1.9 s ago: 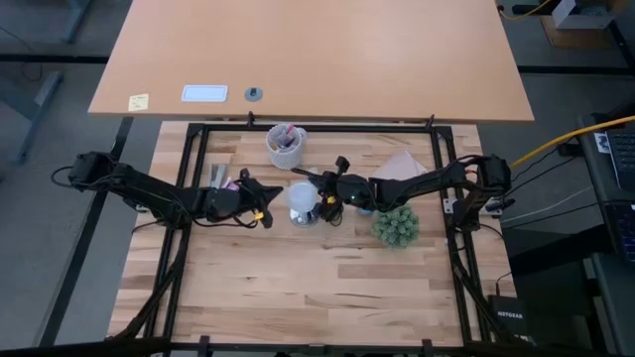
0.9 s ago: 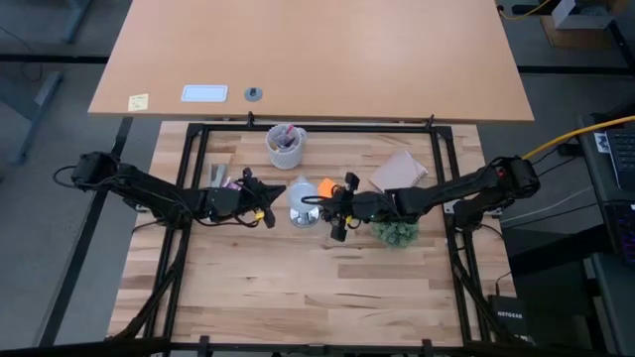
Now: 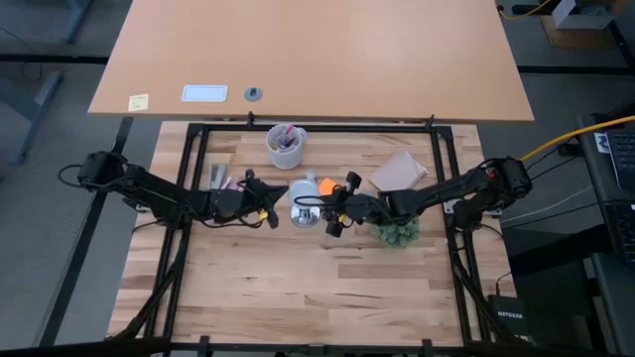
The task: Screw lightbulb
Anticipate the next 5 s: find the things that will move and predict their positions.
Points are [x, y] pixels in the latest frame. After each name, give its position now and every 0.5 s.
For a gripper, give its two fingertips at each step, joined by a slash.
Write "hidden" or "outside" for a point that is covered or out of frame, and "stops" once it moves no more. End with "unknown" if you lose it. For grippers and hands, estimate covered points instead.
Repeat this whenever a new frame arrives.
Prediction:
white light bulb: [304, 195] [305, 193] [300, 200] [298, 203] [298, 203] [298, 203] [298, 202] [300, 201] [299, 202] [290, 206] [251, 244]
small grey bulb: [311, 178] hidden [295, 187] [295, 187] [295, 187] [296, 187] [296, 187] [296, 188] [296, 191] [293, 198] [293, 201]
robot's left gripper: [289, 190]/[289, 190] [291, 199]/[291, 199] [291, 201]/[291, 201] [285, 180]/[285, 180] [287, 185]/[287, 185] [286, 190]/[286, 190] [286, 196]/[286, 196] [287, 198]/[287, 198] [287, 204]/[287, 204] [287, 201]/[287, 201] [286, 187]/[286, 187]
robot's right gripper: [319, 196]/[320, 195] [317, 183]/[317, 182] [311, 194]/[311, 193] [315, 191]/[315, 190] [311, 215]/[311, 213] [308, 211]/[308, 210] [310, 208]/[310, 207] [316, 194]/[317, 193] [314, 189]/[315, 188] [313, 187]/[313, 186] [311, 175]/[311, 174]

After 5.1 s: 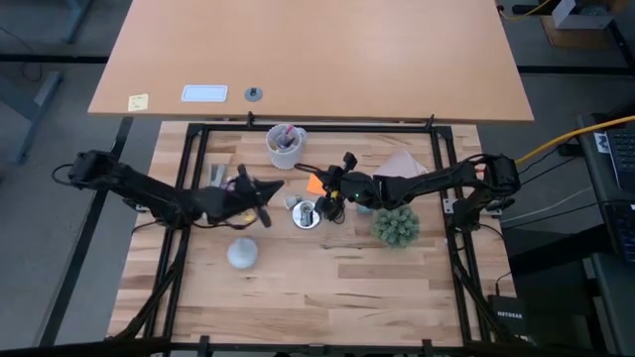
white light bulb: [242, 253] [216, 282] [214, 292] [219, 287] [228, 269] hidden hidden [246, 221] stops
robot's left gripper: [285, 185]/[285, 185] [234, 253]/[234, 253] [221, 327]/[221, 327] [224, 335]/[224, 335] [240, 291]/[240, 291] [253, 255]/[253, 255] [264, 232]/[264, 232] [262, 201]/[262, 201] [225, 172]/[225, 172] [229, 178]/[229, 178] [244, 198]/[244, 198]
robot's right gripper: [313, 173]/[314, 172] [315, 178]/[315, 177] [315, 186]/[315, 185] [315, 188]/[315, 187] [314, 188]/[315, 187] [311, 185]/[311, 184] [310, 183]/[311, 182] [322, 166]/[322, 165] [370, 150]/[371, 148] [374, 159]/[374, 158] [361, 185]/[361, 185]

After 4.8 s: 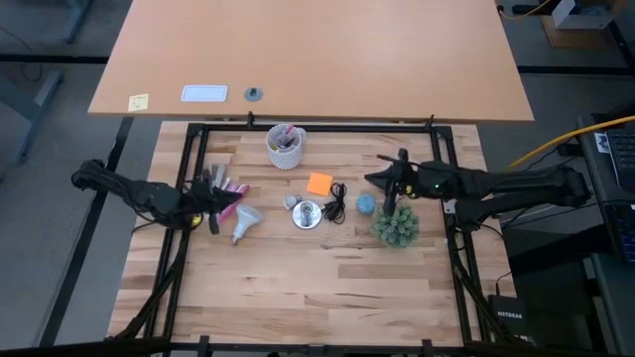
robot's right gripper: [366, 174]/[367, 173] [363, 194]/[363, 193] [368, 199]/[369, 198] [369, 200]/[369, 199] [371, 198]/[371, 197] [380, 194]/[381, 193] [390, 191]/[391, 190] [398, 188]/[398, 187] [395, 192]/[395, 191] [395, 192]/[395, 191] [397, 186]/[397, 185]

